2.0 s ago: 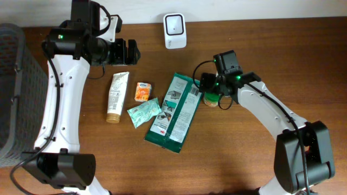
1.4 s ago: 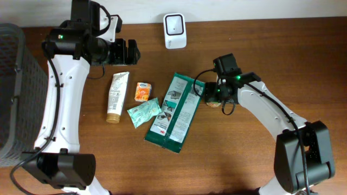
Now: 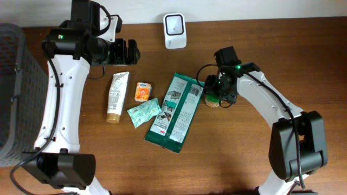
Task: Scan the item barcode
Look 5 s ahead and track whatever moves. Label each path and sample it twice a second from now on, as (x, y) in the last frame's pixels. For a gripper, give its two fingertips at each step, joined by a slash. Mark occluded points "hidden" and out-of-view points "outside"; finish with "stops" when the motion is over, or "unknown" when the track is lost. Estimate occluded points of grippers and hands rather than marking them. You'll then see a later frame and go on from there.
jar with green lid: (213, 96) (221, 95) (219, 103) (219, 105) (219, 105) (219, 104) (203, 87) (180, 55) (180, 31) (179, 11) (184, 28)
robot's left gripper: (111, 57)/(138, 55) (111, 57)/(138, 55) (111, 57)/(138, 55) (111, 57)/(138, 55) (111, 57)/(138, 55) (111, 57)/(138, 55) (76, 56)/(104, 49) stops
robot's right gripper: (206, 91)/(222, 97) (217, 95)/(228, 89) (218, 110)/(223, 96) (211, 100)/(232, 88) (210, 105)/(227, 93) (212, 105)/(224, 96) (196, 76)/(205, 73) (184, 57)/(191, 54) (175, 18)/(182, 8) (174, 20)/(177, 10) (173, 27)/(178, 15)

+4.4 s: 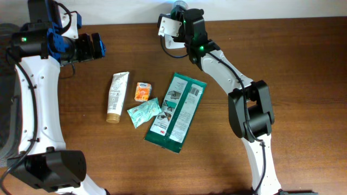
jar with green lid: (179, 11) (179, 13) (206, 87) (275, 86) stops
large green and white flat package: (176, 112) (176, 112) (176, 112) (176, 112) (176, 112) (176, 112) (175, 112) (174, 112) (177, 112) (183, 112) (189, 111)
robot's left gripper: (76, 56)/(104, 49) (76, 56)/(104, 49) (76, 56)/(104, 49) (76, 56)/(104, 49) (76, 56)/(104, 49) (76, 56)/(104, 49) (106, 47)/(106, 47) (162, 91)/(162, 91) (167, 105)/(167, 105) (179, 109)/(179, 109) (179, 109)/(179, 109)
robot's right gripper: (174, 21)/(177, 10) (173, 25)/(177, 13) (197, 79)/(207, 73) (271, 76)/(282, 79) (271, 78)/(289, 83) (237, 64)/(259, 72) (201, 117)/(205, 119) (189, 122)/(189, 122) (189, 105)/(189, 105) (201, 109)/(208, 113) (186, 110)/(190, 112)

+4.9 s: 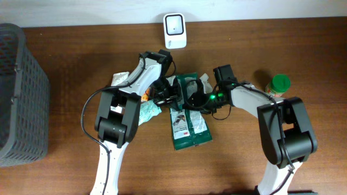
large green and white flat package: (188, 112) (190, 110) (198, 111) (200, 111) (198, 107) (195, 92) (202, 74) (220, 24) (212, 24) (211, 19) (215, 45)
robot's left gripper: (179, 109)/(179, 109) (180, 108)/(180, 108) (188, 113)/(188, 113) (189, 111)/(189, 111) (187, 109)/(187, 109) (151, 57)/(151, 57) (98, 57)/(103, 56) (90, 59)/(115, 54) stops
robot's right gripper: (183, 108)/(188, 109) (185, 122)/(189, 123) (198, 103)/(204, 105) (199, 109)/(202, 110) (197, 110)/(197, 110) (197, 94)/(197, 94) (204, 79)/(204, 79) (216, 20)/(216, 20) (208, 28)/(208, 27) (211, 18)/(211, 18) (219, 19)/(219, 19)

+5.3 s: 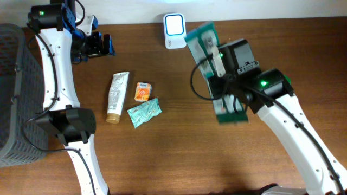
large green and white flat package: (216, 75) (273, 91) (299, 106) (286, 112) stops
light teal wipes packet: (144, 113) (144, 113) (144, 113) (144, 113) (144, 113) (149, 112) (153, 112) (182, 83) (213, 57) (183, 25) (181, 22)
robot's right gripper: (217, 79)/(217, 79) (273, 101)/(273, 101) (296, 100)/(301, 105) (234, 78)/(249, 80) (154, 93)/(165, 92) (145, 109)/(153, 109) (154, 112)/(155, 112) (215, 67)/(216, 67) (221, 56)/(222, 56) (191, 16)/(191, 16) (185, 20)/(185, 20)

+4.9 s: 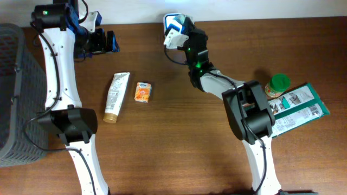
light teal wipes packet: (181, 23) (181, 19) hidden (230, 46) (280, 95) (277, 115) (278, 119) stops
robot's right gripper: (186, 21)/(186, 21) (186, 16)/(186, 16) (190, 11)/(190, 11) (233, 47)/(234, 47) (291, 107)/(291, 107) (276, 110)/(290, 120) (196, 69)/(220, 70) (141, 86)/(152, 88) (142, 97)/(149, 98) (164, 96)/(164, 96) (202, 98)/(203, 97)

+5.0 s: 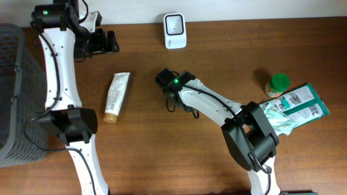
small orange packet: hidden hidden (195, 104) (190, 101) (180, 89) (193, 68) (202, 75) hidden hidden hidden hidden
robot's right gripper: (203, 97)/(203, 97) (183, 116)/(189, 111) (199, 98)/(206, 95) (198, 106)/(202, 105) (182, 90)/(182, 90) (195, 73)/(195, 73) (202, 93)/(202, 93) (220, 37)/(220, 37) (205, 8)/(206, 8) (182, 17)/(182, 17) (180, 22)/(180, 22)

